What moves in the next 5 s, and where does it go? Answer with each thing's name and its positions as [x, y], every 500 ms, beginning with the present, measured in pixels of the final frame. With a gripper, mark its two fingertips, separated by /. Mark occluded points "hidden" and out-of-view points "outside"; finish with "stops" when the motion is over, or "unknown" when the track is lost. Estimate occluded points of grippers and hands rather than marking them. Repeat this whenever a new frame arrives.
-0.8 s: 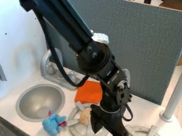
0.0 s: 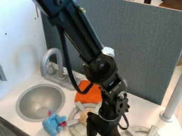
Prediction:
green toy fruit: hidden hidden hidden hidden hidden [154, 134] [152, 134] [150, 135] [149, 134] stops
black robot gripper: outside outside outside outside outside [148, 133]/[154, 135] [148, 134]/[155, 135] [149, 135]/[157, 135] [140, 135]/[155, 135] [124, 134]/[147, 135] [108, 130]/[132, 135]

